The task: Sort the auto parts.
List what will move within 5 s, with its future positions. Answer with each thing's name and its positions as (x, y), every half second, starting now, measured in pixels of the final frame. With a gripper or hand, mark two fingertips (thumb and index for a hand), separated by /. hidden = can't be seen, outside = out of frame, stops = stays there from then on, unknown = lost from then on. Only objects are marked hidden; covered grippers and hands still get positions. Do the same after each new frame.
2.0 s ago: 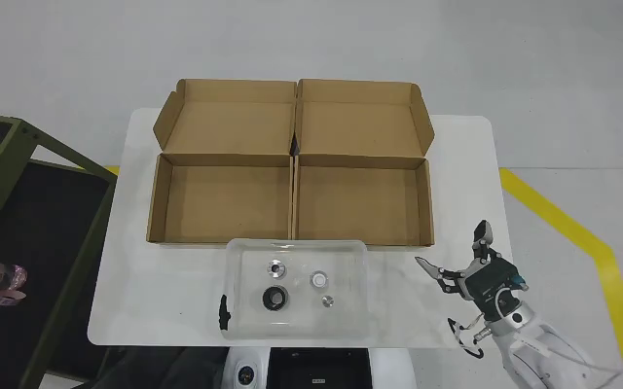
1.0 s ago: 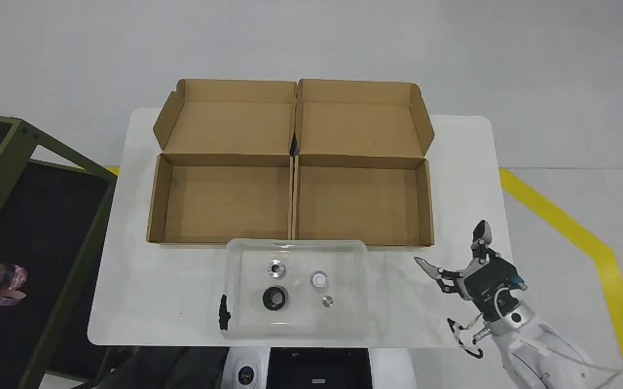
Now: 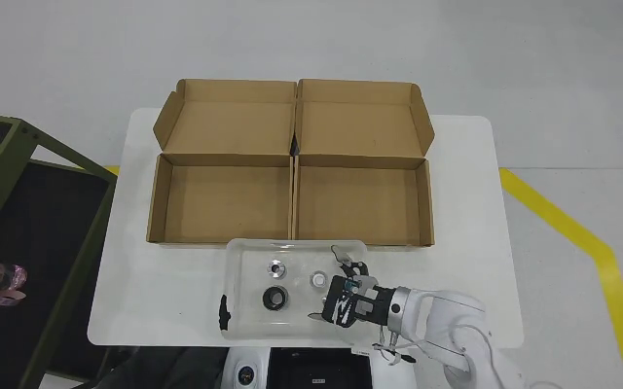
small bottle with white cap: (319, 280) hidden hidden (303, 269) (306, 254) (318, 225) (328, 197) (331, 185) (329, 185) hidden (329, 186)
white handheld controller: hidden hidden hidden hidden hidden hidden (139, 387) (148, 382) (152, 377) (146, 382) hidden
robot's right gripper: (310, 318)/(332, 249) (305, 315)/(323, 248) (306, 296)/(315, 261) (299, 285)/(303, 267) (292, 264)/(298, 243) (310, 232)/(318, 213) (317, 198)/(326, 183) (324, 182)/(333, 169) (316, 185)/(328, 170) (310, 191)/(334, 161) (306, 225)/(338, 164)

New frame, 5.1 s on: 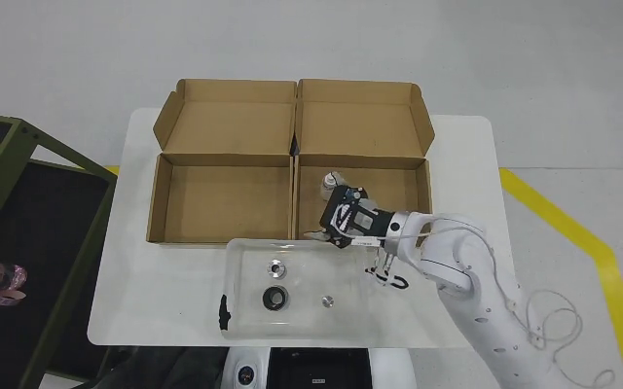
small vial with silver cap: (328, 301) (328, 301) hidden (328, 301) (328, 301) (327, 302) (324, 302) hidden hidden (314, 231) (327, 214)
robot's right gripper: (305, 237)/(333, 176) (306, 295)/(326, 225) (316, 319)/(332, 249) (321, 326)/(331, 259) (323, 326)/(330, 264) (323, 313)/(325, 281) (310, 301)/(311, 292) (292, 281)/(294, 272) (288, 262)/(291, 252) (308, 238)/(313, 228) (331, 205)/(335, 197)

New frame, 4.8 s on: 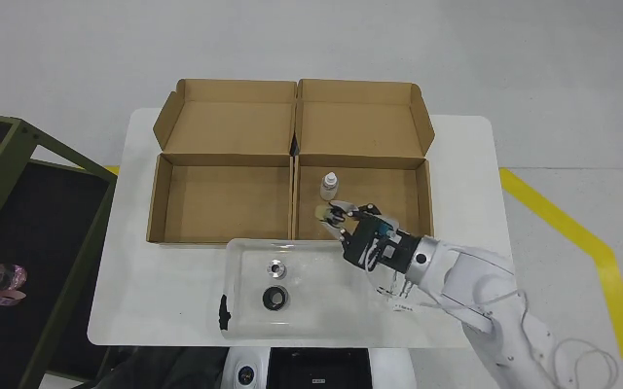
small vial with silver cap: (327, 214) hidden hidden hidden hidden hidden (351, 196) stops
robot's right gripper: (323, 217)/(327, 208) (343, 199)/(347, 192) (348, 198)/(351, 191) (347, 199)/(350, 193) (341, 206)/(352, 186) (341, 207)/(355, 181) (317, 237)/(331, 203) (291, 269)/(304, 224) (275, 281)/(284, 237) (264, 287)/(271, 245) (261, 284)/(266, 249)

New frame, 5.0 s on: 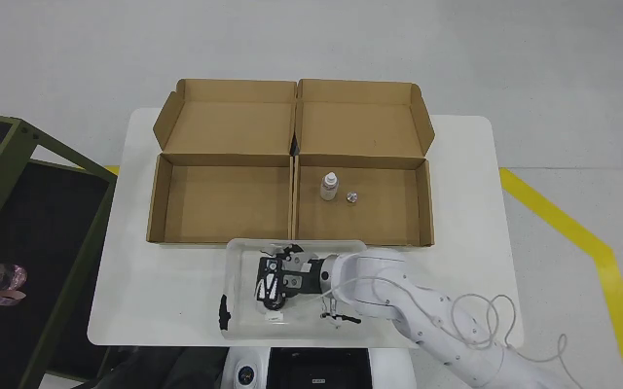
silver metal bushing: hidden hidden hidden hidden hidden hidden hidden hidden (258, 268) (267, 261) (276, 247)
robot's right gripper: (261, 284)/(266, 249) (270, 280)/(275, 246) (273, 282)/(277, 248) (270, 284)/(274, 251) (268, 284)/(272, 252) (268, 281)/(272, 256) (266, 278)/(268, 259) (257, 280)/(259, 260) (249, 281)/(251, 258) (259, 271)/(263, 248) (267, 256)/(273, 234)

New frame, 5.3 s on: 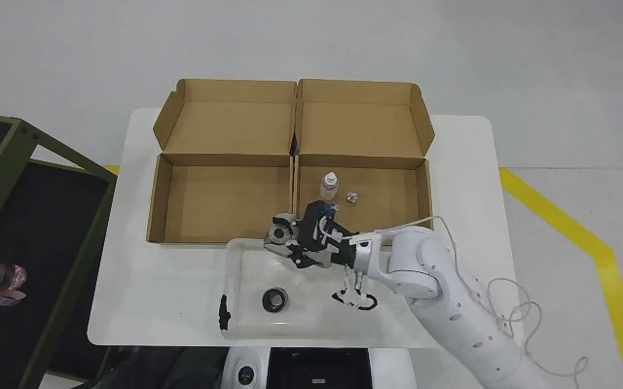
silver metal bushing: (278, 233) (272, 220) (268, 207) hidden hidden hidden hidden hidden hidden hidden hidden
white handheld controller: hidden (96, 386) (94, 378) (96, 364) (103, 354) (108, 354) (96, 367) (76, 383) (69, 382) (68, 381) (58, 383)
human hand: outside outside (71, 384)/(117, 372) (73, 365)/(117, 354) (83, 353)/(124, 345) (88, 353)/(128, 344) (76, 369)/(116, 360) (57, 387)/(97, 379) (50, 387)/(90, 376) (48, 387)/(88, 374) (40, 387)/(79, 377)
robot's right gripper: (266, 244)/(273, 223) (259, 227)/(267, 208) (256, 212)/(265, 194) (254, 198)/(262, 181) (256, 186)/(265, 170) (261, 183)/(269, 167) (262, 185)/(270, 170) (264, 183)/(273, 168) (260, 184)/(268, 168) (261, 184)/(268, 169) (257, 189)/(269, 164)

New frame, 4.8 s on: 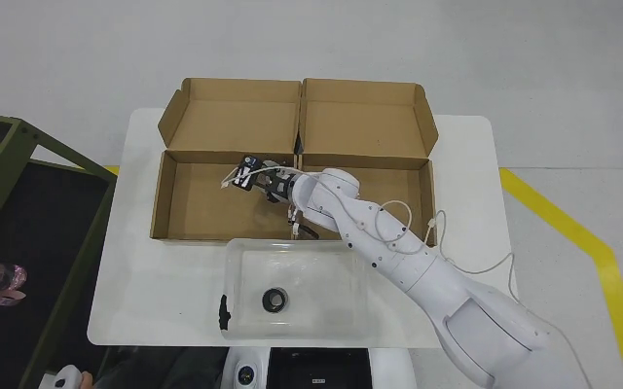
black ring: (274, 300) (274, 300) (274, 300) (274, 300) hidden hidden hidden (274, 300) (267, 298) (260, 294) (255, 277)
human hand: (46, 387)/(86, 372) (37, 387)/(75, 379) outside outside outside outside outside outside outside outside outside
robot's right gripper: (259, 188)/(269, 165) (243, 193)/(258, 155) (230, 230)/(243, 180) (243, 274)/(251, 221) (247, 314)/(250, 253) (261, 326)/(265, 263) (270, 322)/(273, 263) (268, 319)/(270, 268) (263, 310)/(264, 281) (256, 309)/(257, 279) (251, 291)/(253, 260)

